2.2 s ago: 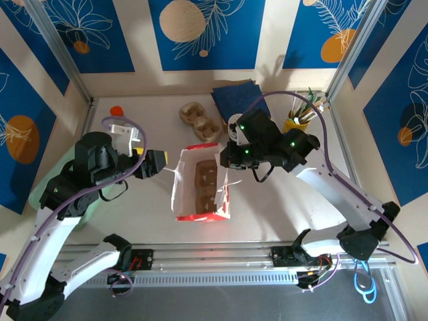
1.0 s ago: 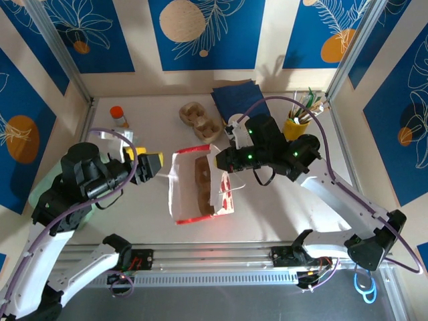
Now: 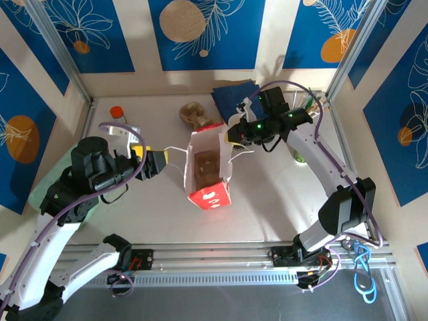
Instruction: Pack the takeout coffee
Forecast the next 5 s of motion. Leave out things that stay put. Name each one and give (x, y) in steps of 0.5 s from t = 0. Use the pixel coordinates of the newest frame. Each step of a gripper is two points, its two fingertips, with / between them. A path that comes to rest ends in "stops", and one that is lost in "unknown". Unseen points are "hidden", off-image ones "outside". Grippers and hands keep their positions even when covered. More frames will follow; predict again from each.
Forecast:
robot's left gripper: (151, 148)/(167, 152) (151, 148)/(167, 152) (149, 148)/(165, 151) (161, 153)/(177, 158) (179, 163)/(191, 170) (188, 164)/(198, 173) (197, 169)/(205, 180) (195, 170)/(204, 182) (191, 171)/(201, 183) stops
robot's right gripper: (226, 140)/(226, 140) (229, 136)/(231, 137) (235, 120)/(246, 121) (276, 117)/(290, 123) (305, 136)/(324, 149) (306, 142)/(326, 152) (303, 140)/(323, 148) (301, 138)/(322, 145) (301, 142)/(322, 148) (301, 142)/(319, 146) (300, 141)/(319, 145)

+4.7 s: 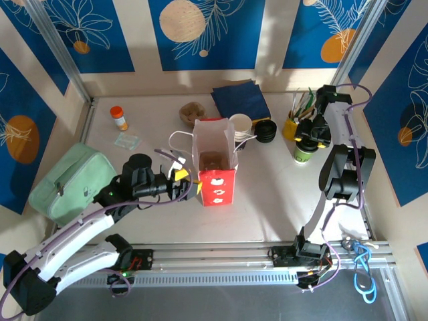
green coffee cup with black lid: (306, 149) (306, 149) (306, 149) (306, 149) (306, 149) (306, 149) (301, 153) (286, 160) (275, 164) (272, 166) (271, 167)
robot's right gripper: (301, 141)/(318, 146) (300, 141)/(319, 146) (300, 142)/(318, 147) (299, 142)/(318, 147) (300, 143)/(317, 147) (300, 142)/(315, 146) (297, 145)/(313, 149) (284, 152)/(300, 155) (268, 160)/(285, 161) (266, 162)/(284, 164) (265, 163)/(283, 164)

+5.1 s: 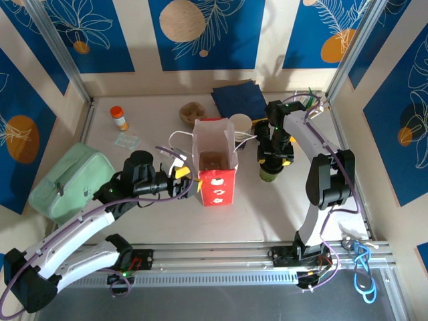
green coffee cup with black lid: (271, 167) (267, 163) (266, 142) (264, 121) (240, 119) (218, 138) (213, 152) (215, 156) (216, 159) (217, 161) (218, 163)
robot's left gripper: (191, 170)/(201, 181) (190, 170)/(201, 181) (190, 171)/(200, 182) (191, 173)/(202, 184) (194, 177)/(205, 188) (196, 177)/(206, 189) (199, 178)/(209, 190) (208, 185)/(217, 198) (211, 186)/(219, 200) stops
robot's right gripper: (264, 163)/(282, 164) (262, 158)/(279, 158) (259, 141)/(277, 140) (260, 122)/(280, 122) (241, 114)/(260, 114) (216, 139)/(235, 136) (208, 154)/(226, 149) (208, 156)/(226, 151) (212, 158)/(229, 153) (213, 161)/(229, 155) (215, 164)/(231, 158)

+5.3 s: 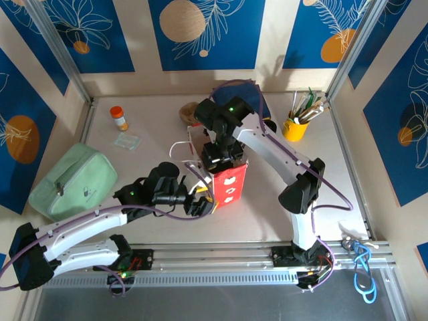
robot's right gripper: (214, 167)/(230, 161) (214, 169)/(230, 164) (213, 171)/(229, 165) (213, 172)/(228, 166) (212, 173)/(227, 167) (212, 173)/(227, 167) (212, 173)/(227, 167) (212, 173)/(227, 167) (213, 175)/(228, 169) stops

